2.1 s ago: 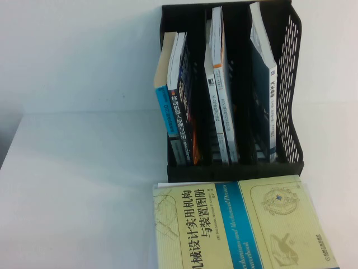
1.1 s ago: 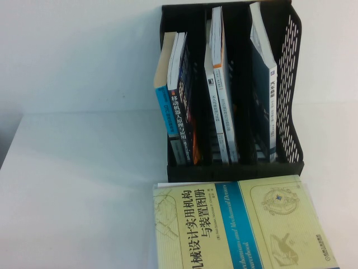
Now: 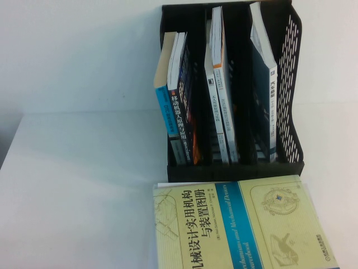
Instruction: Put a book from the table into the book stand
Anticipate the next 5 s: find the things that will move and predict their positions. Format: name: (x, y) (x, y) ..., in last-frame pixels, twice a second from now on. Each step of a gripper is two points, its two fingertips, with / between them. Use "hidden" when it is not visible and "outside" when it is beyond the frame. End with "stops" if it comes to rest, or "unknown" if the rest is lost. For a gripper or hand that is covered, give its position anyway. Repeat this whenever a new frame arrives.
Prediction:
yellow and blue hardcover book: (237, 229) (237, 229) (237, 229) (237, 229) (237, 229) (236, 229) (235, 229) (232, 227) (228, 224) (226, 225) (219, 228)
robot's left gripper: outside outside outside outside (1, 227)/(1, 227) (86, 238)/(86, 238) (110, 238)/(110, 238) (110, 238)/(110, 238) (110, 239)/(110, 239) (110, 238)/(110, 238) (108, 225)/(119, 215)
robot's right gripper: outside outside outside outside outside outside (330, 235)/(330, 235) (320, 235)/(321, 235) (319, 227)/(319, 227) (314, 226)/(315, 226) (305, 240)/(306, 240)

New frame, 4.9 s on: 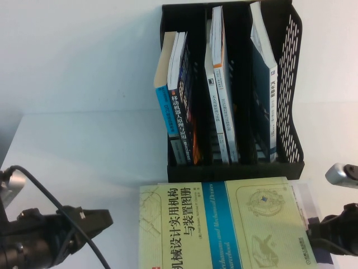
yellow and blue hardcover book: (222, 228) (207, 226) (204, 226) (200, 226) (200, 226) (187, 226) stops
robot's left gripper: (111, 225)/(116, 221) (106, 220)/(123, 204) (127, 213)/(142, 198) (106, 219)/(121, 203) (102, 227)/(115, 210) (104, 231)/(117, 214) (88, 228)/(100, 209) (96, 236)/(105, 216) (104, 250)/(111, 229) (101, 242)/(109, 220) (119, 250)/(127, 230)
robot's right gripper: (306, 240)/(306, 240) (292, 237)/(293, 237) (284, 223)/(285, 223) (291, 225)/(291, 225) (284, 239)/(284, 239) (271, 240)/(271, 240) (267, 237)/(267, 237) stops

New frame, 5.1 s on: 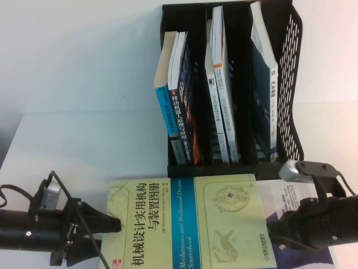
yellow and blue hardcover book: (185, 225) (185, 225) (185, 225) (186, 212) (187, 198) (188, 185) (199, 117) (227, 40) (257, 24) (259, 48) (261, 71)
robot's left gripper: (120, 250)/(128, 230) (134, 248)/(141, 234) (136, 246)/(142, 234) (132, 225)/(137, 216) (119, 163)/(125, 156) (155, 141)/(163, 136) (157, 71)/(167, 63) outside outside outside (263, 11)/(277, 6)
robot's right gripper: (268, 236)/(268, 236) (266, 239)/(266, 239) (266, 239)/(266, 239) (266, 228)/(266, 228) (274, 200)/(274, 200) (282, 180)/(282, 180) (334, 115)/(334, 115) outside outside outside outside

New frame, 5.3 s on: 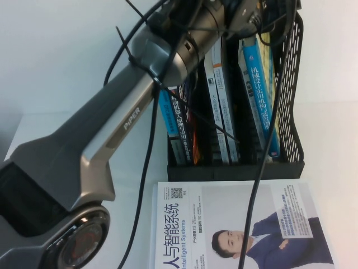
yellow and blue hardcover book: (262, 85) (274, 89) (276, 84) stops
robot's left gripper: (265, 22)/(278, 17) (272, 27)/(294, 20) outside outside (101, 19)/(102, 20) (88, 154)/(88, 154) (90, 171)/(91, 171) (84, 187)/(84, 187) outside outside outside
robot's right gripper: outside outside outside (313, 241)/(313, 241) outside outside outside outside stops

